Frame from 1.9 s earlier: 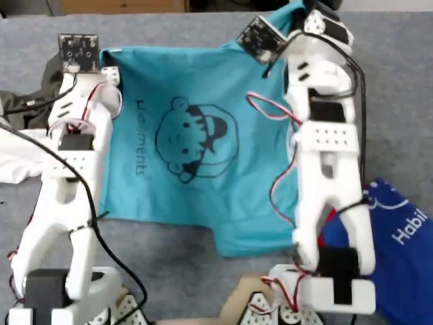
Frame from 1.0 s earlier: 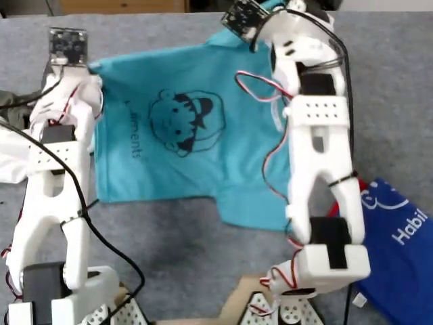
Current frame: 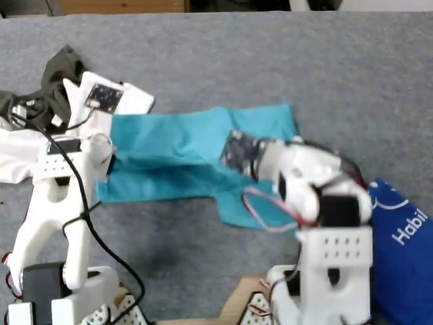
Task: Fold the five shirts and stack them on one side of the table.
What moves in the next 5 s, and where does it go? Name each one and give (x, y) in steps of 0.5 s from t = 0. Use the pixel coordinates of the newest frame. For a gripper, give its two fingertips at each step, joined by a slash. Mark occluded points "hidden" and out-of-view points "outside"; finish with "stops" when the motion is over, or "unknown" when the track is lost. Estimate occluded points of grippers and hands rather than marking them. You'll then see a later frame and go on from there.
left gripper: (108, 157)/(112, 159) (111, 174)/(115, 176) (112, 188)/(116, 190) (115, 196)/(121, 200) (98, 184)/(107, 193) (85, 150)/(97, 160) (99, 141)/(109, 143) (98, 137)/(104, 137) (84, 123)/(95, 123) (86, 121)/(95, 121) (89, 122)/(95, 122)
right gripper: (289, 160)/(293, 157) (288, 202)/(292, 198) (288, 226)/(291, 223) (288, 228)/(293, 221) (291, 230)/(299, 217) (300, 192)/(309, 177) (280, 153)/(288, 144) (279, 136)/(285, 131) (291, 120)/(299, 115) (294, 146)/(304, 141) (292, 160)/(301, 155)

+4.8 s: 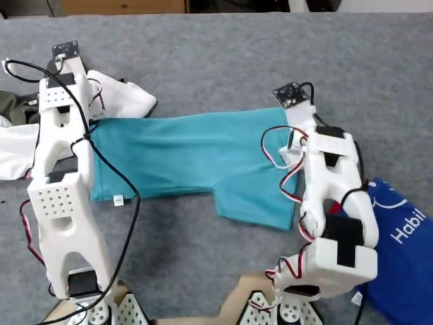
white shirt: (74, 126) (74, 127) (74, 128) (63, 128) (49, 127) (38, 126) stops
dark olive shirt: (43, 95) (42, 96) (42, 96) (34, 95) (23, 93) (14, 92) (12, 95) stops
left gripper: (89, 123)/(95, 123) (88, 120)/(94, 120) (86, 118)/(93, 118) (71, 106)/(79, 106) (53, 92)/(62, 91) (45, 80)/(55, 79) (75, 85)/(86, 83) (96, 123)/(107, 120) (107, 167)/(116, 165) (110, 184)/(118, 184) (104, 172)/(112, 172)
right gripper: (294, 168)/(304, 163) (288, 147)/(297, 142) (281, 127)/(290, 121) (280, 122)/(288, 117) (280, 121)/(287, 117) (281, 119)/(287, 116) (284, 116)/(290, 113) (285, 115)/(290, 112) (286, 116)/(291, 112) (293, 119)/(298, 116) (296, 114)/(302, 110)

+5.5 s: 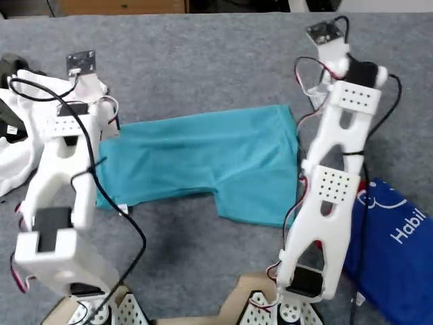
left gripper: (106, 137)/(119, 135) (80, 141)/(92, 137) (74, 146)/(85, 141) (73, 151)/(84, 145) stops
right gripper: (319, 114)/(325, 111) (317, 147)/(323, 139) (287, 182)/(291, 172) (250, 218)/(253, 206) (243, 224)/(246, 211) (245, 224)/(247, 209) (246, 223)/(248, 207) (246, 222)/(248, 207) (247, 218)/(248, 212) (247, 214)/(248, 209) (246, 203)/(247, 198)

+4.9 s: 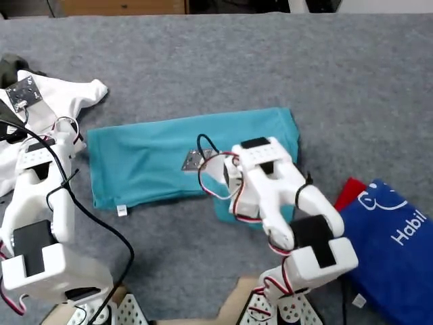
teal T-shirt: (202, 165) (197, 157) (194, 155) stops
left gripper: (72, 152)/(83, 146) (72, 152)/(83, 146) (73, 152)/(85, 145) (75, 150)/(87, 142) stops
right gripper: (247, 211)/(248, 206) (243, 174)/(244, 169) (238, 153)/(238, 148) (239, 147)/(239, 139) (245, 133)/(245, 124) (250, 130)/(251, 122) (256, 127)/(256, 120) (255, 131)/(255, 125) (231, 149)/(231, 143) (235, 129)/(236, 123) (265, 111)/(267, 106)

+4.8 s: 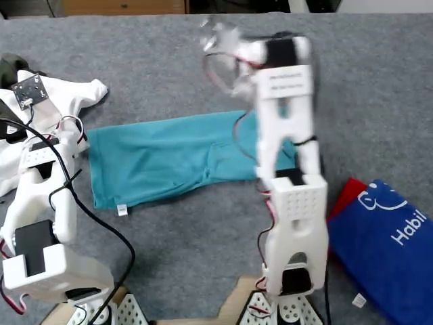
teal T-shirt: (194, 155) (194, 155) (194, 155) (194, 155) (194, 155) (193, 155) (180, 153) (175, 151) (182, 150) (200, 146) (208, 145)
left gripper: (75, 150)/(87, 142) (76, 149)/(95, 140) (78, 148)/(103, 138) (83, 162)/(109, 153) (88, 171)/(112, 164) (91, 170)/(110, 165) (82, 157)/(92, 155) (104, 141)/(109, 140) (153, 129)/(158, 129) (210, 125)/(215, 125) (241, 137)/(248, 139)
right gripper: (256, 103)/(257, 97) (279, 123)/(283, 119) (303, 142)/(308, 141) (311, 145)/(316, 144) (313, 144)/(318, 143) (314, 144)/(319, 143) (326, 143)/(331, 143) (334, 143)/(339, 144) stops

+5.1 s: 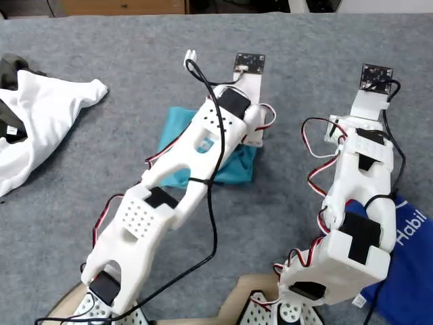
teal T-shirt: (209, 145) (211, 146) (210, 147) (201, 147) stops
left gripper: (246, 141)/(253, 142) (208, 125)/(217, 126) (177, 119)/(185, 119) (152, 124)/(157, 124) (150, 110)/(162, 110) (112, 135)/(125, 133) (73, 164)/(86, 159) stops
right gripper: (334, 143)/(339, 144) (334, 143)/(339, 144) (334, 143)/(339, 144) (334, 143)/(339, 144) (311, 136)/(319, 135) (245, 130)/(255, 125) (184, 127)/(195, 118) (178, 129)/(185, 124) (199, 127)/(204, 123) (227, 139)/(232, 135) (220, 141)/(228, 134)

